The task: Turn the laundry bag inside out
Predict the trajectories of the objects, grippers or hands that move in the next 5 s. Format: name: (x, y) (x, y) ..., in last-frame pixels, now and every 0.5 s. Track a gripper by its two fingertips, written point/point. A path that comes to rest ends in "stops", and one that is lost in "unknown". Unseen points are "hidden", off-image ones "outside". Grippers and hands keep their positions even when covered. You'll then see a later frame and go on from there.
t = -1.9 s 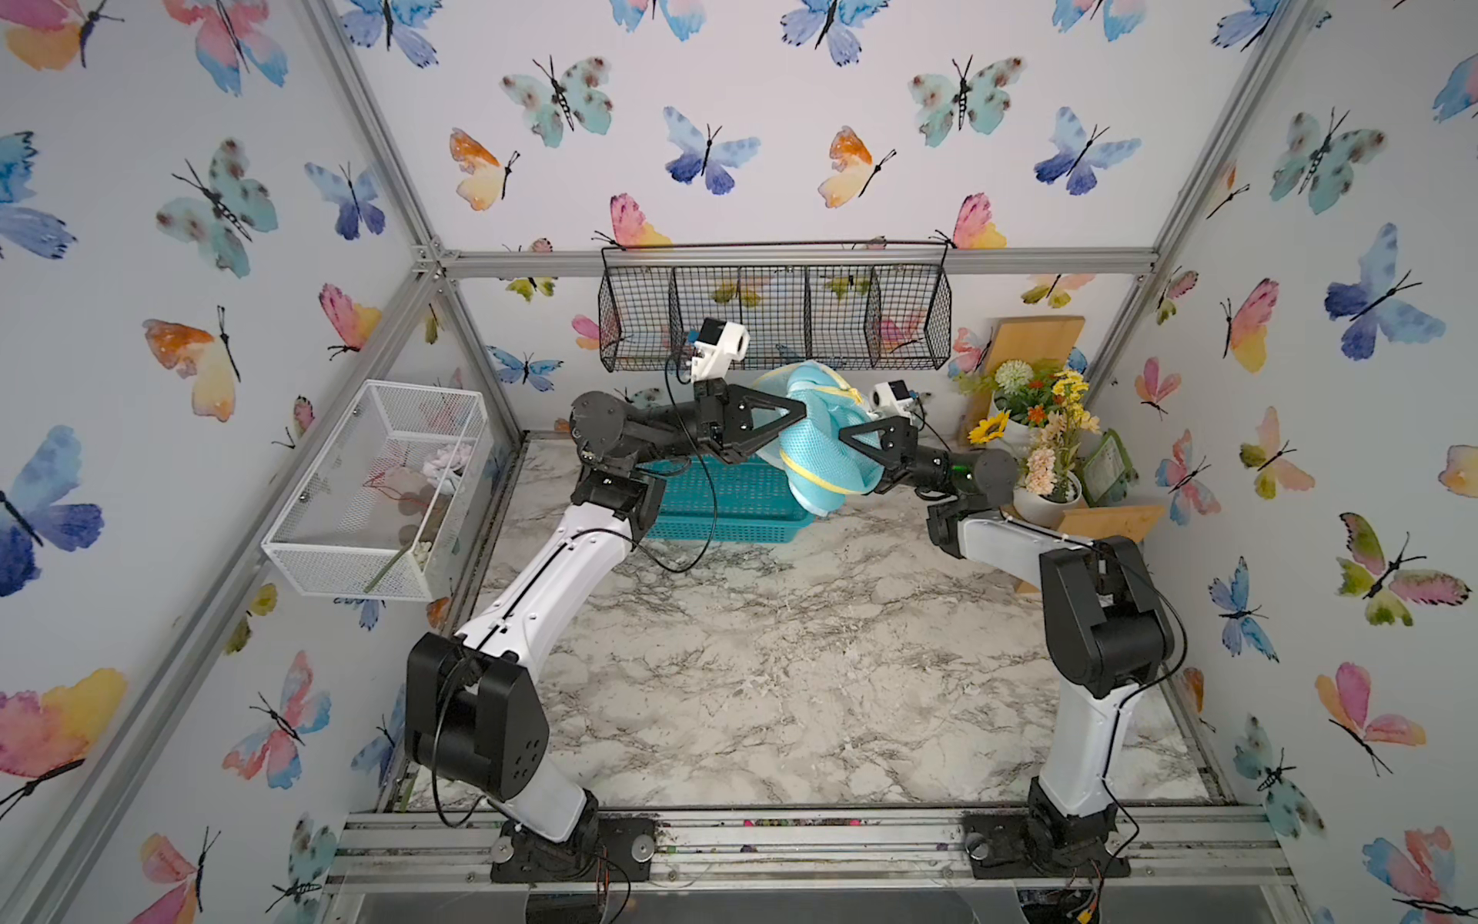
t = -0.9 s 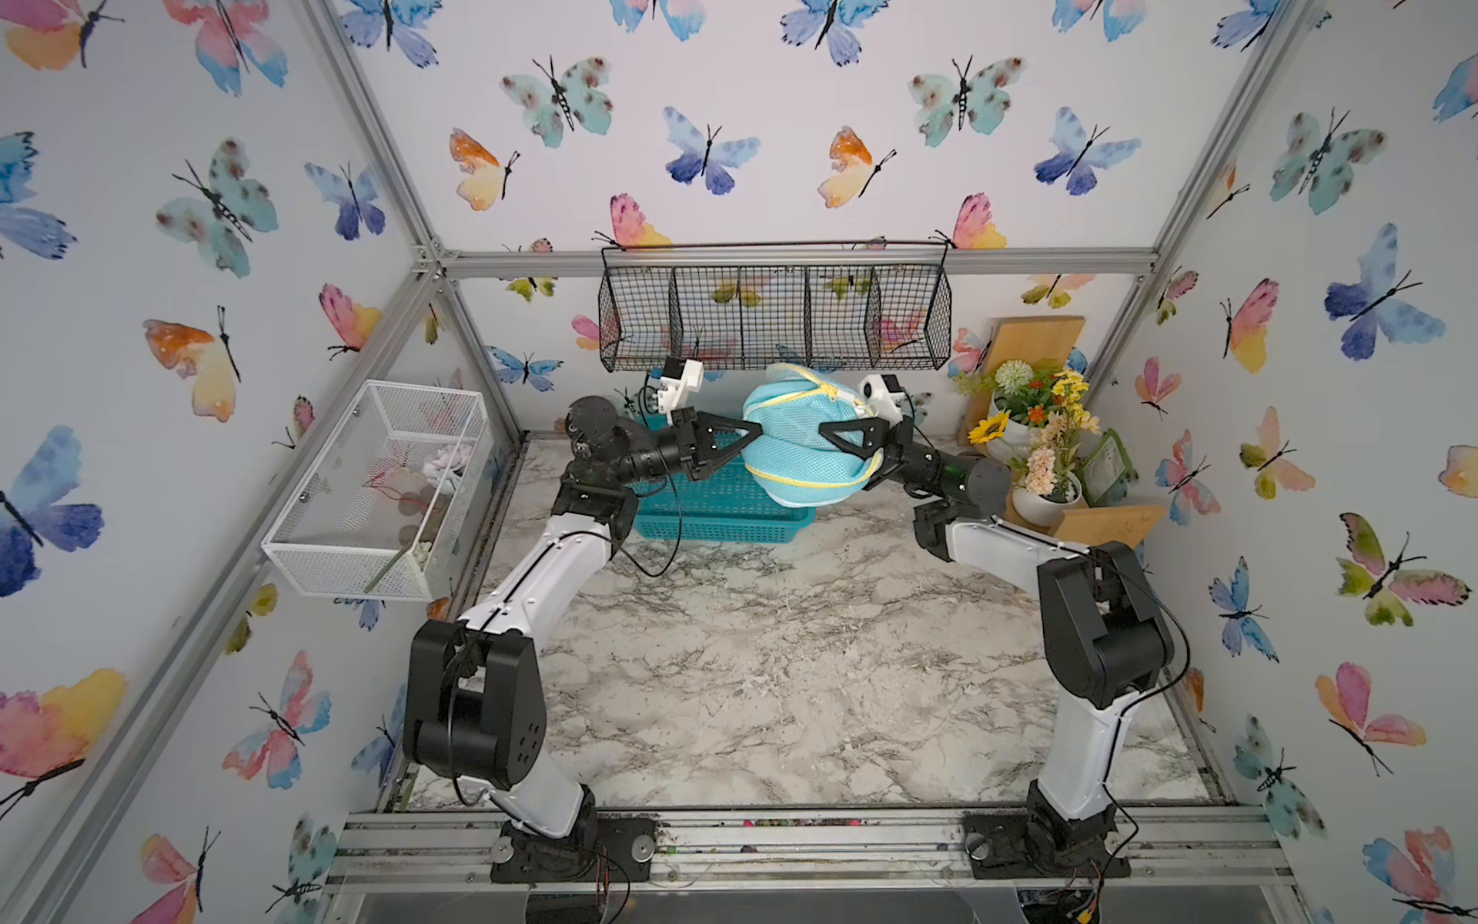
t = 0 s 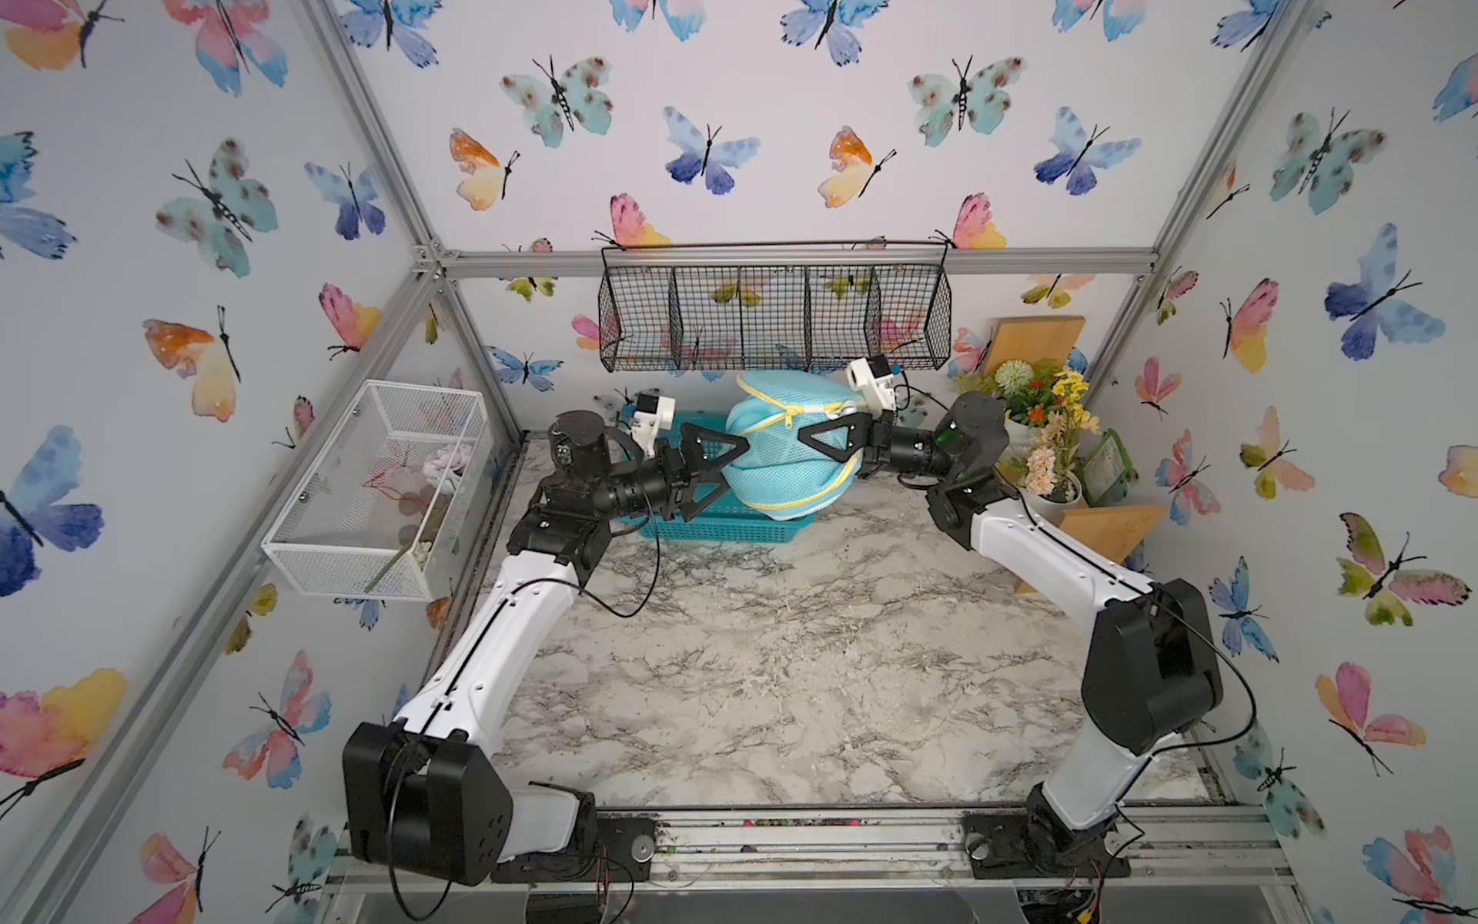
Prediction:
light blue mesh laundry bag: (794, 444) (783, 450) (788, 446) (799, 448) (799, 430) (797, 411) (771, 429) (751, 439) (752, 417) (763, 409) (782, 402)
robot's left gripper: (734, 480)/(748, 445) (744, 464)/(762, 430) (763, 452)/(775, 433) (786, 435)/(786, 433) (769, 424)/(772, 423) (772, 416)/(775, 415) (760, 422)/(763, 421) (727, 428)/(730, 426) (728, 408)/(731, 406) (755, 401)/(757, 398) (757, 402)/(758, 399)
robot's right gripper: (801, 435)/(800, 437) (788, 446)/(786, 449) (789, 457)/(787, 459) (795, 458)/(788, 480) (824, 430)/(835, 464) (832, 406)/(844, 439) (825, 388)/(835, 400) (842, 371)/(854, 387) (793, 417)/(817, 437) (782, 412)/(784, 424) (806, 404)/(803, 407)

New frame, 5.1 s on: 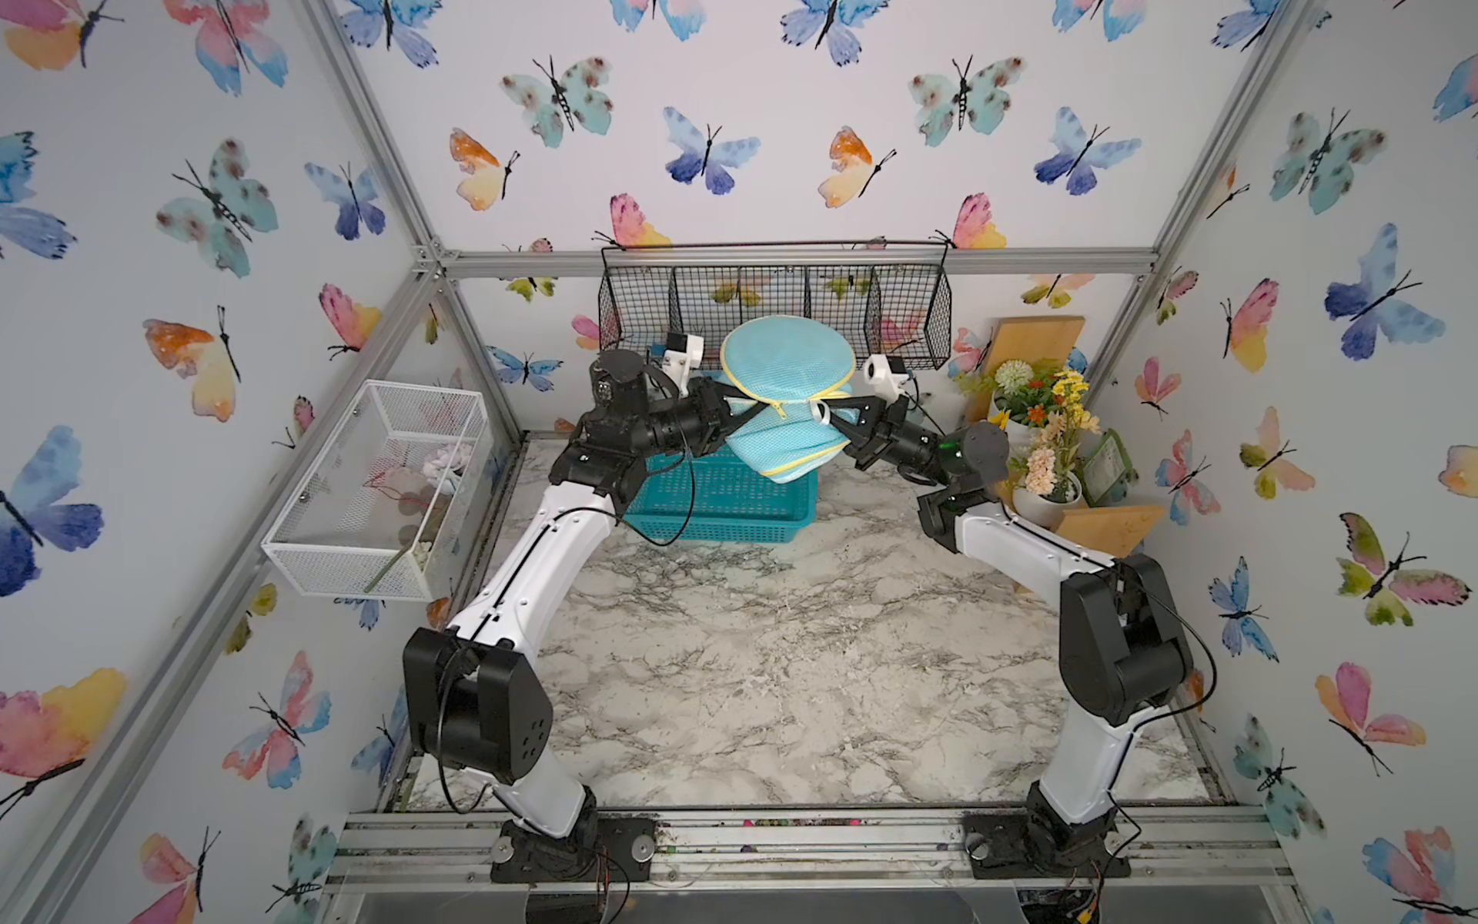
light blue mesh laundry bag: (787, 400) (787, 414) (791, 424) (792, 430) (779, 423) (763, 423) (764, 417) (757, 407) (754, 413) (761, 431) (767, 446)
robot's left gripper: (765, 402)/(768, 398) (761, 425)/(779, 391) (759, 421)/(779, 384) (767, 403)/(779, 379) (765, 394)/(767, 386) (754, 399)/(753, 391) (754, 403)/(752, 397) (732, 381)/(734, 376) (743, 394)/(746, 390) (741, 413)/(743, 409) (738, 415)/(739, 410)
robot's right gripper: (810, 409)/(808, 412) (805, 439)/(803, 441) (800, 462)/(799, 464) (787, 478)/(786, 479) (772, 444)/(769, 446) (766, 425)/(763, 427) (805, 409)/(771, 430) (833, 403)/(824, 432) (807, 437)/(812, 452) (816, 467)/(816, 470) (814, 482)/(814, 484)

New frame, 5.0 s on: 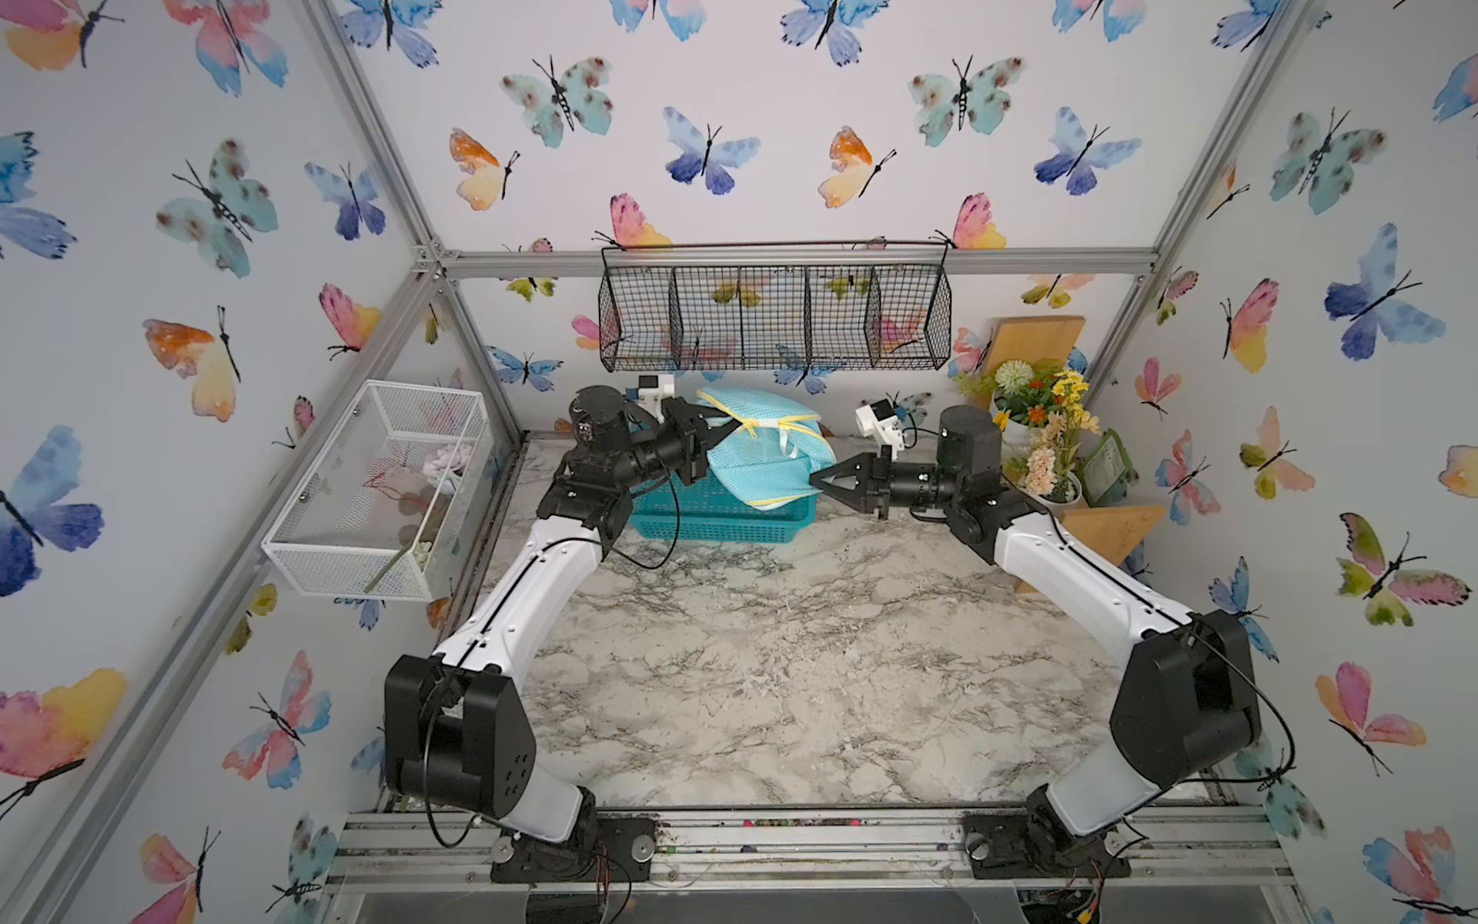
light blue mesh laundry bag: (767, 446) (762, 439) (755, 427) (748, 425) (745, 423) (733, 400) (734, 390) (740, 395) (749, 412) (746, 411) (763, 434)
robot's left gripper: (738, 415)/(739, 410) (735, 412)/(736, 406) (730, 406)/(729, 401) (725, 394)/(723, 389) (718, 415)/(715, 410) (716, 427)/(712, 422) (696, 385)/(693, 381) (710, 394)/(707, 390) (713, 421)/(711, 416) (725, 420)/(723, 415) (733, 426)/(732, 421)
robot's right gripper: (814, 482)/(814, 484) (821, 505)/(822, 507) (802, 490)/(802, 491) (766, 502)/(767, 502) (809, 452)/(810, 453) (834, 422)/(838, 430) (805, 431)/(815, 455) (790, 411)/(796, 419) (826, 425)/(827, 425) (806, 365)/(807, 365) (881, 399)/(890, 422)

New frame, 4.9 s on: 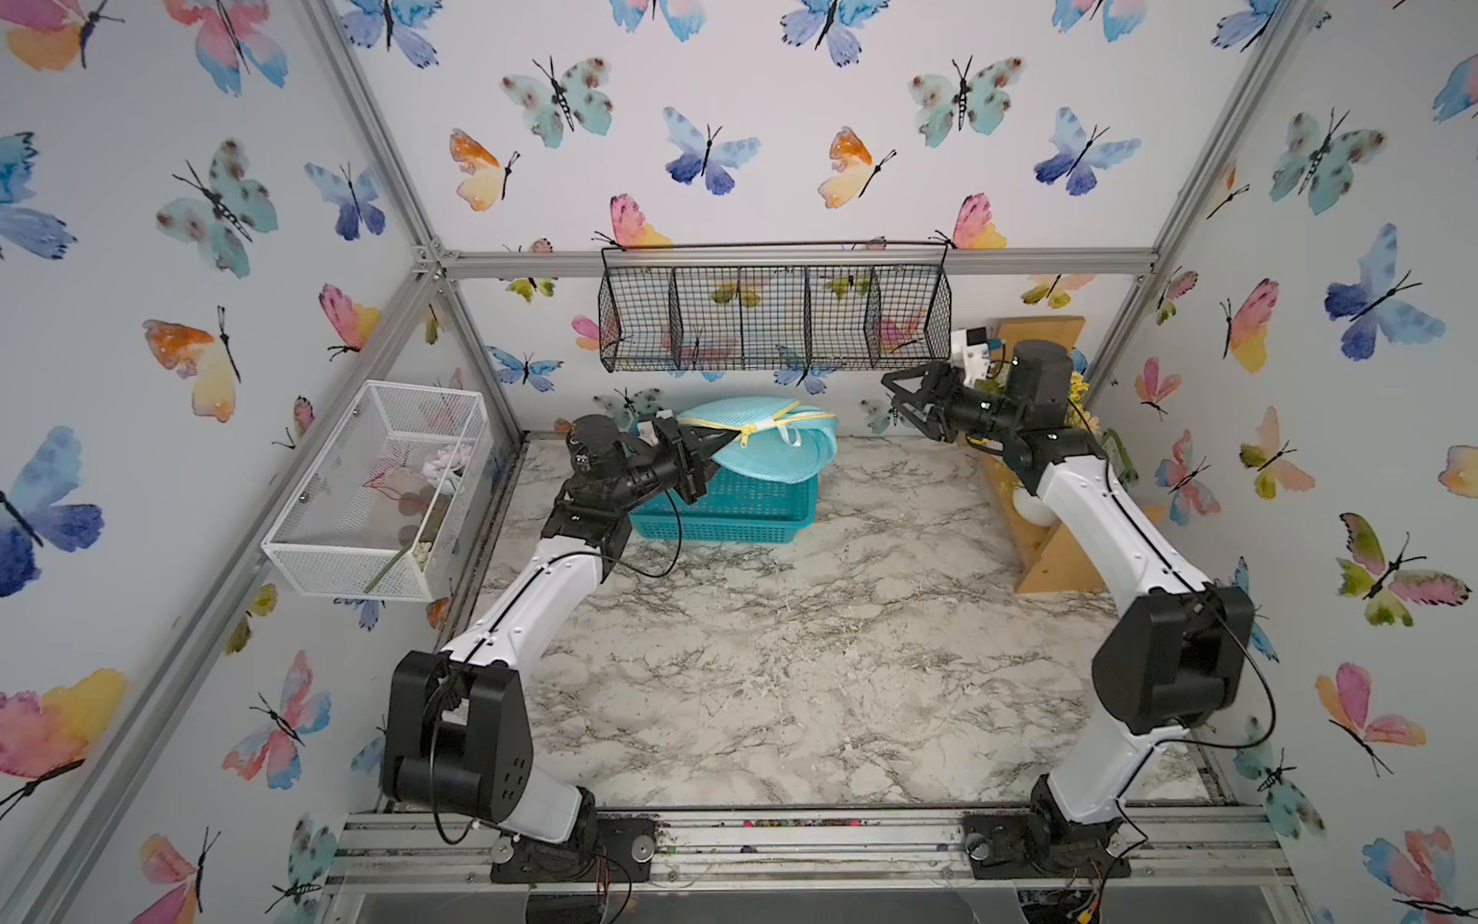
light blue mesh laundry bag: (762, 437) (765, 425) (772, 418) (791, 430) (813, 464) (802, 467) (808, 470) (803, 465) (803, 450) (807, 437) (790, 474)
robot's left gripper: (737, 434)/(736, 429) (750, 412)/(750, 408) (764, 431)/(764, 427) (749, 465)/(758, 415) (775, 418)/(798, 377) (820, 458)/(842, 444) (804, 476)/(844, 462) (805, 465)/(815, 463) (734, 449)/(735, 448) (777, 460)/(784, 452) (694, 412)/(693, 379)
robot's right gripper: (880, 379)/(889, 401) (801, 438)/(807, 469) (791, 434)/(791, 442) (826, 427)/(827, 429) (833, 467)/(834, 468) (831, 465)/(833, 466) (832, 462)/(834, 463) (831, 462)/(832, 464) (834, 448)/(834, 450) (830, 409)/(829, 411) (831, 470)/(830, 472)

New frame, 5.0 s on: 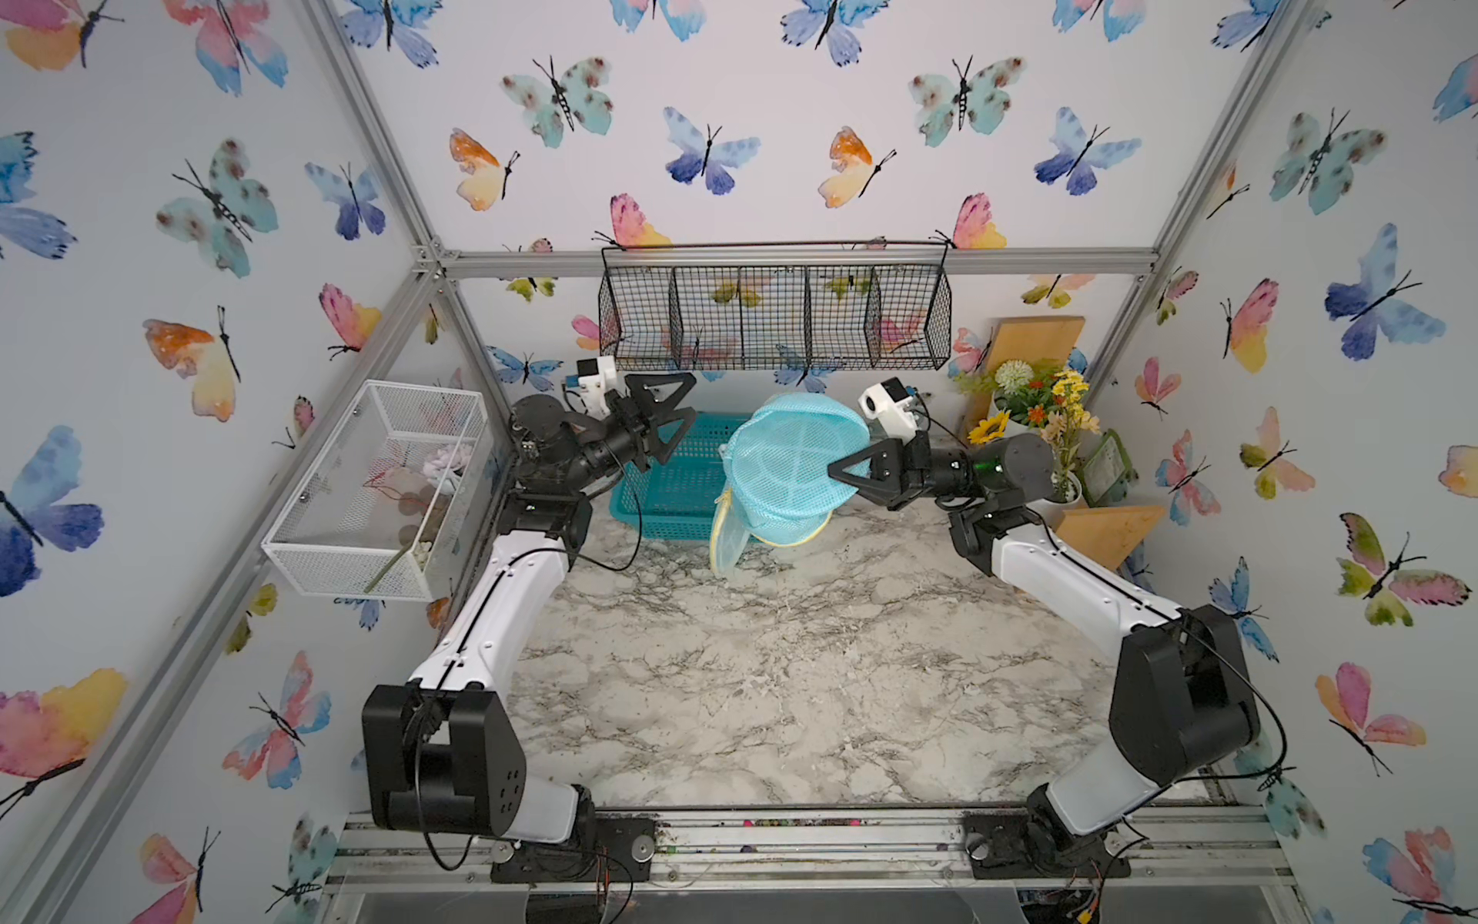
light blue mesh laundry bag: (790, 474) (781, 460) (769, 446) (765, 471) (766, 493) (781, 504) (749, 442) (735, 391) (770, 371) (743, 432) (753, 476)
robot's left gripper: (694, 412)/(693, 379) (759, 443)/(759, 426) (767, 415)/(768, 414) (763, 474)/(765, 473) (779, 471)/(780, 470) (791, 478)/(792, 477) (783, 435)/(784, 433) (676, 332)/(674, 330) (781, 353)/(783, 353) (777, 500)/(779, 502) (783, 499)/(786, 502)
robot's right gripper: (831, 470)/(830, 472) (813, 465)/(813, 466) (834, 422)/(841, 431) (807, 424)/(826, 413) (785, 451)/(802, 439) (815, 442)/(816, 442) (818, 449)/(817, 450) (847, 455)/(849, 467) (868, 382)/(874, 394) (855, 418)/(866, 439) (857, 427)/(866, 448)

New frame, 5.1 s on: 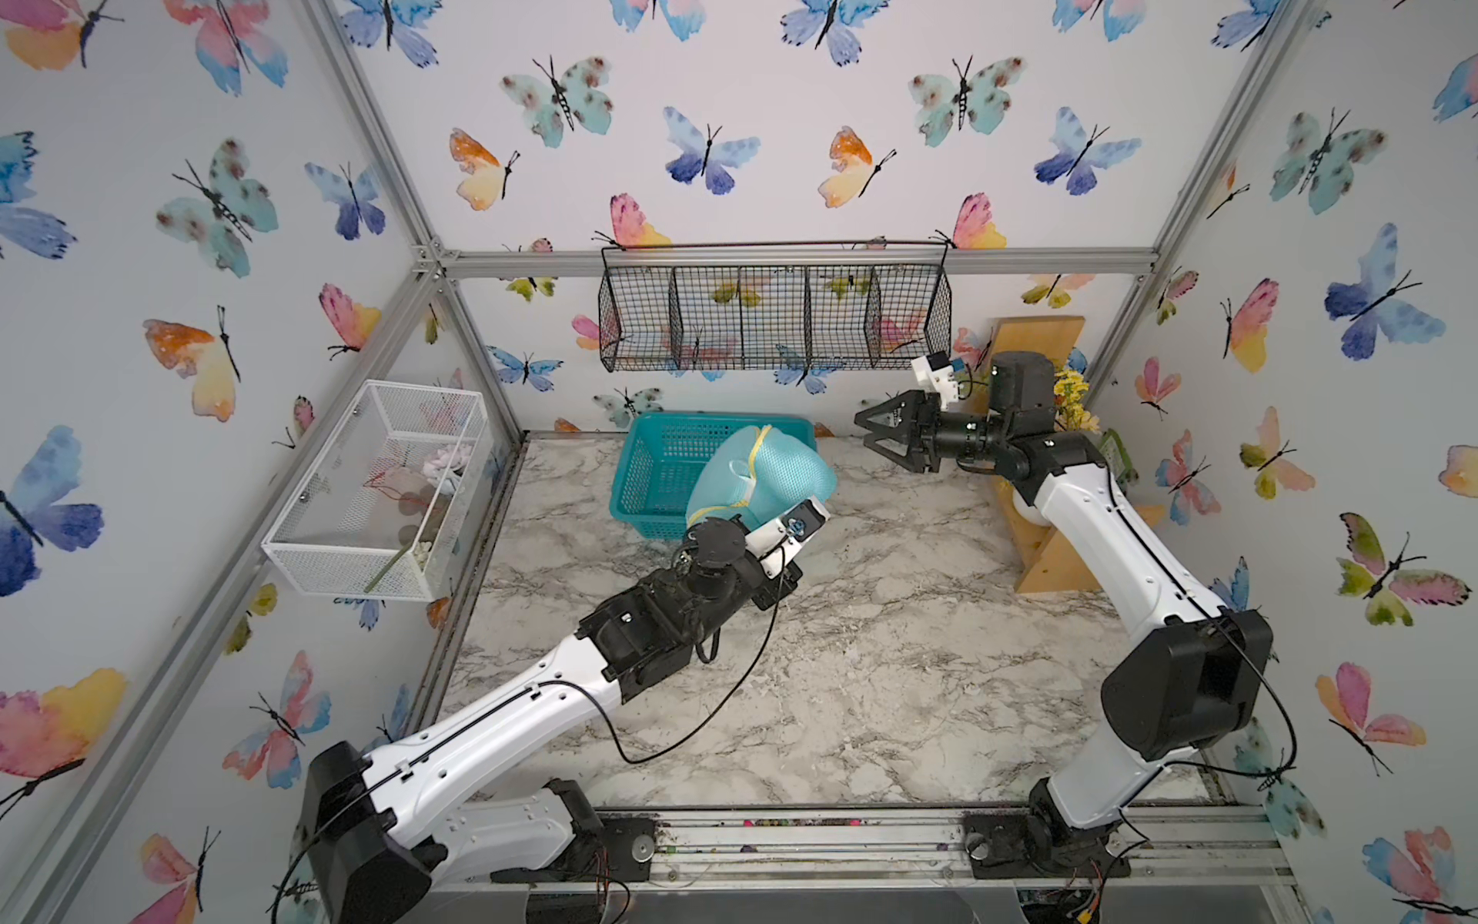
light blue mesh laundry bag: (760, 485) (781, 485) (785, 490) (824, 504) (824, 541) (823, 536) (812, 546) (809, 558) (821, 561) (801, 471) (773, 443)
robot's left gripper: (796, 524)/(798, 526) (815, 511)/(817, 514) (828, 516)/(830, 519) (704, 421)/(770, 466) (671, 420)/(736, 452) (751, 454)/(797, 500) (777, 489)/(820, 538) (794, 505)/(808, 521) (793, 516)/(794, 517) (751, 440)/(752, 440) (726, 416)/(727, 415)
robot's right gripper: (855, 420)/(863, 441) (832, 441)/(845, 465) (813, 452)/(815, 461) (849, 463)/(851, 464) (849, 490)/(850, 490) (842, 484)/(843, 483) (833, 490)/(834, 489) (823, 505)/(824, 505) (824, 472)/(833, 474) (858, 406)/(870, 414) (766, 458)/(773, 472)

